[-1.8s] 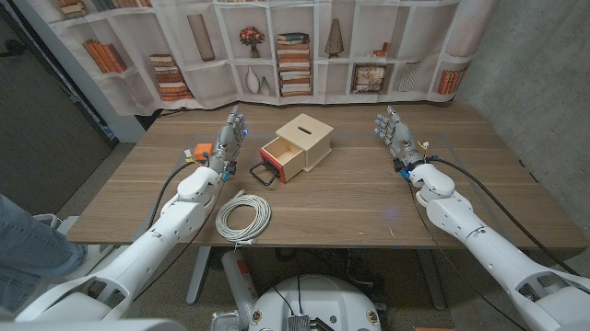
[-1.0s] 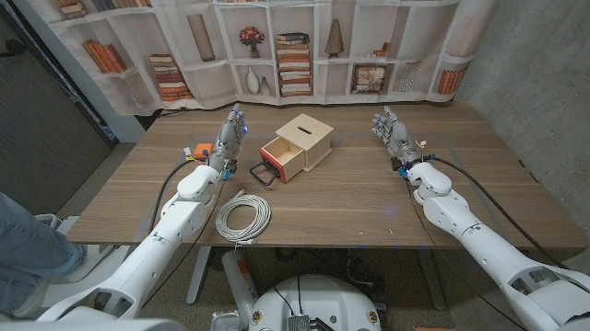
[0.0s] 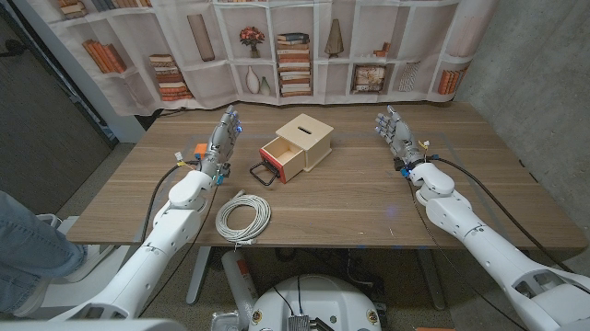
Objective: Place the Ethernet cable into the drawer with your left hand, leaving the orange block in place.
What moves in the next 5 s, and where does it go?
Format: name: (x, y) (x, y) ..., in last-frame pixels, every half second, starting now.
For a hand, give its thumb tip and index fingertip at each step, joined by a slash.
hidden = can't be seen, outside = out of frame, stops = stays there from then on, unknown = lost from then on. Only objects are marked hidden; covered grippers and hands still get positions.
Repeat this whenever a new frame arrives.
left robot hand: (226, 115)/(231, 106) (224, 117)/(229, 109) (219, 121)/(225, 112) (217, 126)/(223, 117) (215, 129)/(220, 120) (212, 132)/(217, 123) (210, 135)/(216, 125) (209, 137)/(218, 123) (208, 140)/(218, 124) (209, 143)/(219, 126) (213, 146)/(224, 128)

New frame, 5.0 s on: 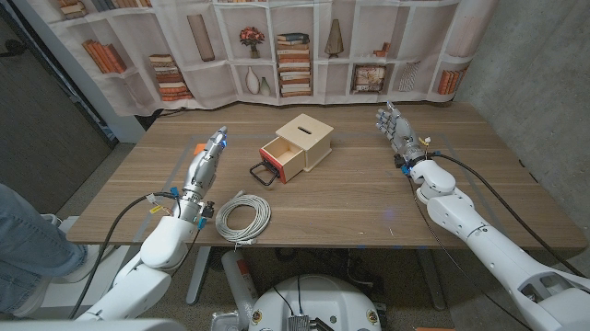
left robot hand: (213, 146)/(224, 128) (212, 148)/(223, 129) (212, 151)/(223, 131) (211, 155)/(223, 135) (206, 162)/(219, 139) (203, 167)/(215, 144) (203, 167)/(212, 148) (204, 168)/(210, 151) (204, 171)/(209, 154) (206, 175)/(210, 160) (210, 177)/(211, 163)

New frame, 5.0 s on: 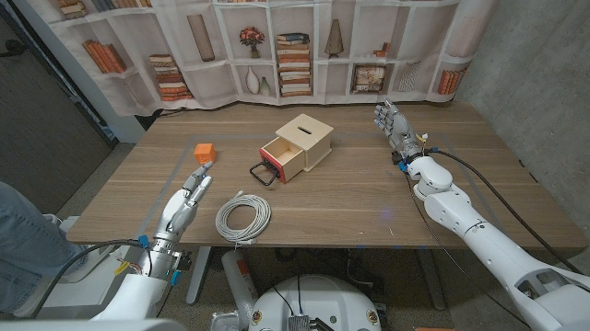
left robot hand: (210, 177)/(211, 163) (218, 181)/(215, 165) (225, 185)/(217, 167) (232, 188)/(220, 169) (237, 191)/(222, 170) (240, 193)/(223, 171) (242, 196)/(223, 174) (241, 206)/(227, 178) (244, 212)/(231, 181) (249, 218)/(233, 185) (252, 220)/(234, 187)

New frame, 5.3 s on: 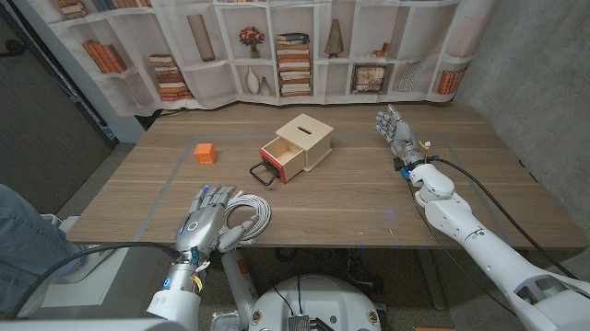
left robot hand: (254, 221)/(235, 188) (258, 223)/(241, 189) (260, 225)/(242, 192) (261, 227)/(241, 196) (263, 229)/(239, 201) (264, 231)/(240, 206) (265, 232)/(243, 209) (266, 234)/(246, 212) (266, 237)/(250, 215) (255, 234)/(249, 219) (250, 231)/(243, 216)
right robot hand: (390, 105)/(379, 113) (394, 106)/(383, 114) (395, 106)/(383, 114) (395, 106)/(383, 114) (394, 107)/(383, 116) (394, 109)/(383, 117) (394, 110)/(384, 119) (396, 112)/(385, 121) stops

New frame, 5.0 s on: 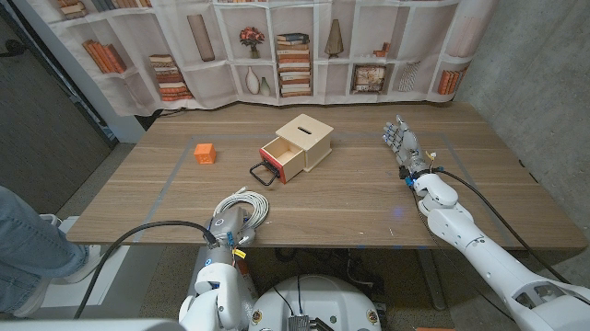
coiled white Ethernet cable: (242, 213) (241, 211) (240, 209) (238, 205) (235, 196) (231, 192) (228, 187) (226, 181) (228, 174) (232, 167) (236, 163)
left robot hand: (250, 231)/(243, 216) (249, 229)/(243, 214) (249, 227)/(243, 212) (248, 224)/(242, 209) (245, 215)/(240, 200) (241, 211)/(237, 196) (237, 206)/(232, 192) (234, 200)/(228, 187) (235, 193)/(230, 182) (237, 186)/(232, 175) (240, 181)/(234, 169)

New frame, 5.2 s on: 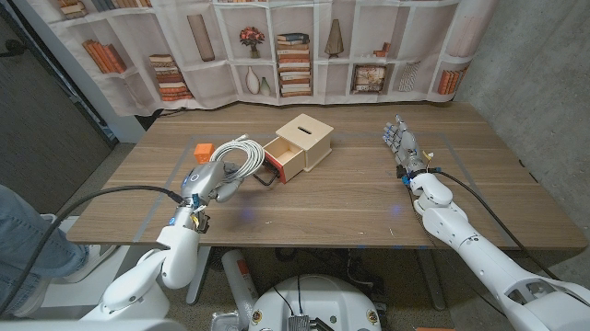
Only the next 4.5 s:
coiled white Ethernet cable: (237, 161) (239, 154) (242, 147) (246, 142) (251, 137) (257, 133) (262, 130) (267, 128) (272, 126) (277, 124)
left robot hand: (241, 179)/(235, 167) (242, 173)/(238, 161) (243, 168)/(241, 154) (247, 163)/(245, 149) (251, 159)/(249, 146) (256, 156)/(254, 143) (261, 153)/(259, 139) (265, 151)/(264, 137) (269, 149)/(268, 135) (273, 147)/(273, 134)

